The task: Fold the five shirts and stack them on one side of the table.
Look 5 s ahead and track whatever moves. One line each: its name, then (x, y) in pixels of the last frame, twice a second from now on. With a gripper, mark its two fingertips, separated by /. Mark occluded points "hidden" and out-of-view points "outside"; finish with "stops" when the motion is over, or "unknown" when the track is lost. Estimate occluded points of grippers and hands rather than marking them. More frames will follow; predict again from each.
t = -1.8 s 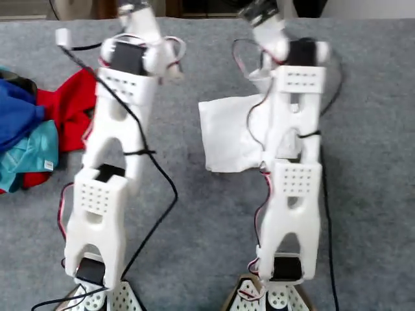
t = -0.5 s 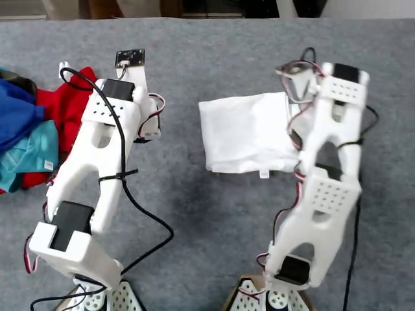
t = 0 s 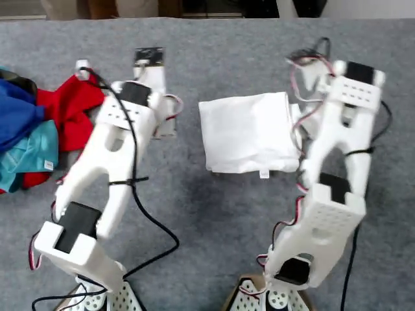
folded white shirt: (250, 133) (252, 135) (254, 136) (254, 136) (253, 136) (252, 136) (252, 136) (252, 136) (266, 131) (290, 124) (299, 127)
left gripper: (148, 139)/(161, 141) (167, 131)/(179, 132) (186, 123)/(196, 124) (203, 127)/(213, 128) (209, 136)/(218, 137) (203, 137)/(212, 139) (188, 150)/(197, 153) (172, 163)/(181, 167) (166, 168)/(175, 172) stops
right gripper: (303, 140)/(314, 132) (303, 140)/(313, 133) (303, 140)/(312, 134) (298, 149)/(307, 143) (294, 153)/(307, 149) (296, 142)/(314, 141) (293, 147)/(306, 147) (289, 153)/(299, 153) (304, 144)/(312, 145) (332, 131)/(338, 133) (340, 137)/(348, 139)

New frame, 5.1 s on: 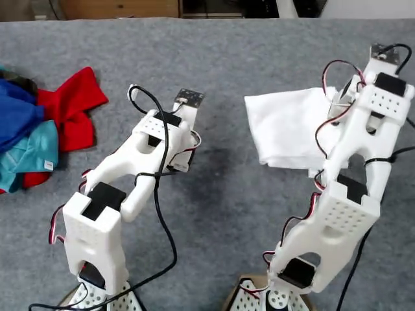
royal blue T-shirt: (9, 117) (9, 117) (9, 118) (9, 119) (14, 121) (103, 183) (133, 205) (133, 205) (133, 206) (131, 207) (148, 189)
left gripper: (166, 168)/(175, 172) outside outside outside (0, 126)/(5, 124) (111, 180)/(120, 184) (90, 178)/(113, 169) (35, 191)/(62, 174) (18, 222)/(39, 206) (24, 220)/(35, 212) (18, 223)/(36, 211)
right gripper: (341, 138)/(349, 141) (320, 129)/(331, 131) (299, 119)/(313, 121) (290, 115)/(306, 117) (290, 115)/(306, 117) (290, 115)/(306, 117) (284, 115)/(300, 116) (226, 132)/(243, 127) (148, 173)/(164, 160) (142, 181)/(150, 174) (182, 153)/(188, 148)

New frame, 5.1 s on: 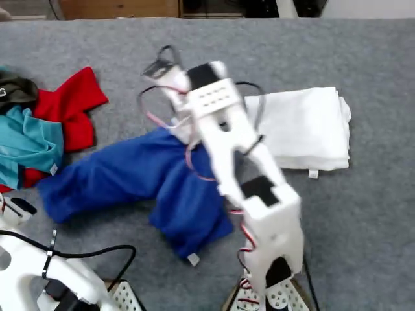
royal blue T-shirt: (152, 185) (190, 191) (211, 202) (214, 201) (214, 201) (215, 201) (222, 204) (229, 207) stops
left gripper: (16, 224)/(36, 211) (10, 219)/(28, 205) (10, 219)/(28, 205) (10, 219)/(28, 205) (10, 219)/(28, 205) (11, 219)/(28, 206) (12, 220)/(30, 207) (13, 222)/(32, 209) (12, 223)/(32, 210) (10, 226)/(29, 214) (10, 227)/(29, 215)
right gripper: (191, 146)/(198, 142) (239, 173)/(246, 168) (254, 194)/(264, 184) (217, 177)/(237, 157) (170, 175)/(182, 161) (176, 179)/(184, 171) (189, 174)/(200, 165) (202, 170)/(215, 158) (185, 156)/(200, 145) (168, 153)/(182, 143) (165, 156)/(179, 146)

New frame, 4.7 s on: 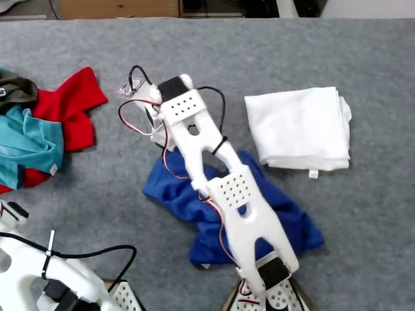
royal blue T-shirt: (231, 209) (231, 209) (231, 209) (229, 202) (222, 174) (220, 146) (225, 147) (231, 149) (232, 148) (230, 148) (228, 147)
left gripper: (10, 227)/(29, 215) (10, 227)/(29, 215) (10, 227)/(29, 215) (10, 227)/(29, 215) (21, 213)/(43, 202) (59, 193)/(83, 185) (112, 193)/(131, 191) (165, 193)/(179, 198) (163, 183)/(177, 188) (146, 177)/(164, 181) (195, 207)/(210, 215)
right gripper: (167, 154)/(181, 144) (164, 157)/(178, 147) (164, 160)/(175, 152) (159, 146)/(167, 140) (159, 79)/(166, 74) (191, 15)/(198, 10) (230, 19)/(237, 15) (268, 23)/(276, 19) (284, 25)/(291, 21) stops

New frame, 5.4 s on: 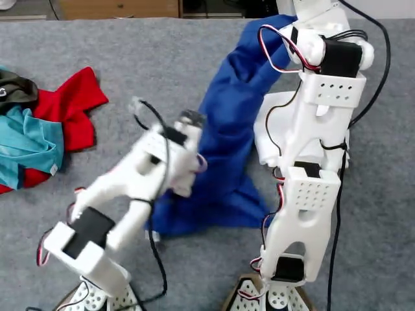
royal blue T-shirt: (220, 146) (152, 120) (136, 129) (128, 133) (126, 133) (126, 133) (126, 132) (123, 130) (143, 112) (168, 101) (208, 155)
left gripper: (173, 194)/(180, 197) (66, 139)/(75, 137) (51, 129)/(66, 118) (90, 124)/(113, 115) (154, 131)/(183, 132) (176, 165)/(200, 173) (176, 166)/(192, 170) (162, 155)/(169, 157) (90, 91)/(96, 90) (0, 84)/(0, 82) outside
right gripper: (283, 25)/(290, 21) (265, 41)/(272, 36) (233, 61)/(240, 57) (225, 68)/(232, 64) (233, 67)/(239, 63) (237, 67)/(243, 63) (237, 67)/(243, 63) (237, 67)/(243, 63) (254, 33)/(262, 30) (285, 0)/(295, 0) outside

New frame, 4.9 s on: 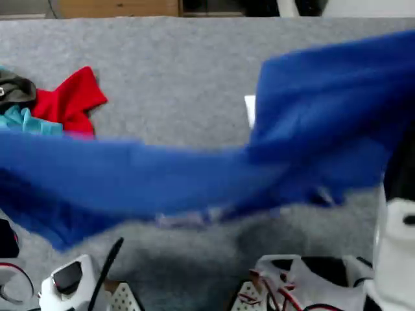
royal blue T-shirt: (217, 155) (172, 152) (149, 130) (154, 139) (156, 154) (157, 166) stops
left gripper: outside (0, 146)/(3, 144) (6, 73)/(13, 71) (27, 93)/(34, 91) (48, 150)/(57, 148) (63, 197)/(74, 194) (56, 199)/(67, 194) (49, 200)/(60, 194) (51, 192)/(63, 185) (55, 181)/(67, 173) (57, 176)/(69, 168)
right gripper: outside (278, 0)/(290, 0) (212, 0)/(221, 0) (217, 26)/(225, 21) (231, 103)/(239, 98) (241, 169)/(250, 162) (238, 187)/(251, 176) (235, 204)/(251, 190) (225, 199)/(241, 184) (213, 187)/(229, 173) (212, 204)/(227, 189)

